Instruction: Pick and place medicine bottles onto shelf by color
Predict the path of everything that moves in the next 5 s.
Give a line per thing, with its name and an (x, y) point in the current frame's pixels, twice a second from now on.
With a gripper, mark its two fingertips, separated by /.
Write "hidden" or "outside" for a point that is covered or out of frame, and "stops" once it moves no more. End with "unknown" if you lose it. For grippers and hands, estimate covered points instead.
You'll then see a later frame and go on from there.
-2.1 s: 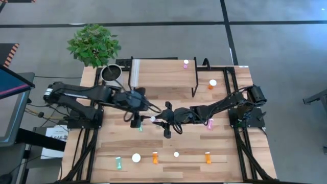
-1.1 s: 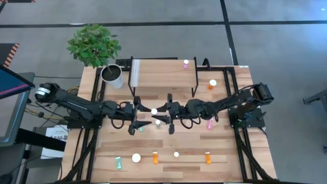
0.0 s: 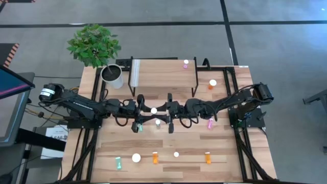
robot's right gripper: (152, 116)/(152, 111) (152, 118)/(152, 110) (160, 118)/(160, 109) (162, 116)/(162, 107) (161, 117)/(161, 109) (160, 118)/(160, 109) (158, 114)/(158, 106) (158, 116)/(158, 107) (155, 120)/(154, 111) stops

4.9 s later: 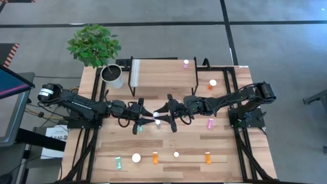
pink medicine bottle with white cap: (155, 117) (155, 117) (165, 102) (174, 87) (182, 77) (185, 73) stops
robot's left gripper: (156, 117)/(155, 120) (156, 115)/(155, 120) (154, 111)/(154, 119) (151, 107)/(151, 115) stops
robot's right gripper: (155, 118)/(154, 113) (155, 118)/(155, 113) (157, 115)/(157, 110) (172, 88)/(173, 83) (180, 75)/(182, 71) (182, 73)/(185, 70) (183, 72)/(185, 69) (182, 75)/(186, 71) (187, 76)/(191, 71) (199, 98)/(204, 94) (213, 115)/(219, 112)

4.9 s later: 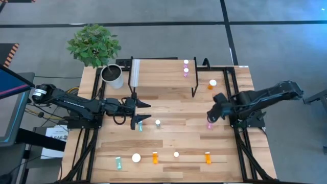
pink medicine bottle with white cap: (210, 124) (210, 124) (210, 124) (210, 124) (207, 122) (200, 112) (192, 92) (186, 79) stops
robot's right gripper: (212, 114)/(218, 111) (211, 120)/(217, 119) (208, 119)/(215, 119) (207, 120)/(212, 120) (205, 121)/(208, 120) (193, 105)/(195, 103) (187, 81)/(190, 77) (182, 77)/(186, 73) stops

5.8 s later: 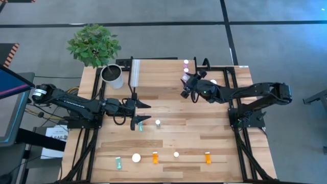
robot's right gripper: (181, 79)/(186, 73) (188, 79)/(194, 72) (188, 106)/(190, 97) (174, 126)/(176, 118) (167, 127)/(168, 120) (168, 126)/(169, 119) (182, 128)/(184, 122) (190, 145)/(192, 139) (181, 153)/(182, 146) (177, 155)/(178, 148) (177, 158)/(177, 150)

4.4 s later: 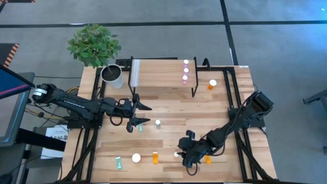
orange medicine bottle with white cap: (176, 154) (176, 154) (176, 154) (176, 154) (176, 154) (176, 154) (176, 150) (170, 136) (168, 131) stops
robot's left gripper: (152, 110)/(150, 119) (152, 110)/(151, 119) (152, 110)/(151, 119) (155, 117)/(153, 126) (166, 128)/(164, 137) (166, 132)/(163, 142) (166, 131)/(163, 140) (169, 131)/(166, 140) (169, 125)/(168, 134) (169, 125)/(167, 134) (168, 128)/(168, 132)
robot's right gripper: (177, 154)/(178, 147) (177, 158)/(178, 150) (177, 158)/(177, 150) (182, 161)/(184, 154) (176, 158)/(178, 152) (173, 154)/(175, 148) (173, 151)/(174, 147) (166, 136)/(168, 132) (164, 131)/(166, 127) stops

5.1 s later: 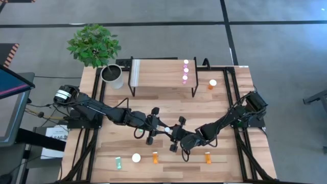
orange medicine bottle with white cap: (167, 130) (168, 126) (172, 124) (175, 123) (175, 123) (175, 123) (175, 123) (176, 124) (178, 124) (186, 125) (191, 126)
robot's left gripper: (168, 128)/(168, 132) (169, 121)/(169, 125) (174, 102)/(174, 105) (172, 108)/(172, 110) (168, 112)/(168, 113) (173, 122)/(173, 123) (173, 120)/(173, 127) (170, 120)/(170, 125) (173, 123)/(173, 126) (183, 124)/(182, 126) (187, 125)/(187, 127)
robot's right gripper: (163, 131)/(165, 127) (164, 133)/(167, 125) (177, 129)/(182, 121) (179, 129)/(183, 121) (182, 128)/(187, 121) (181, 126)/(185, 119) (187, 126)/(190, 118) (188, 125)/(192, 118) (189, 126)/(193, 118) (201, 128)/(204, 119) (196, 132)/(198, 123)

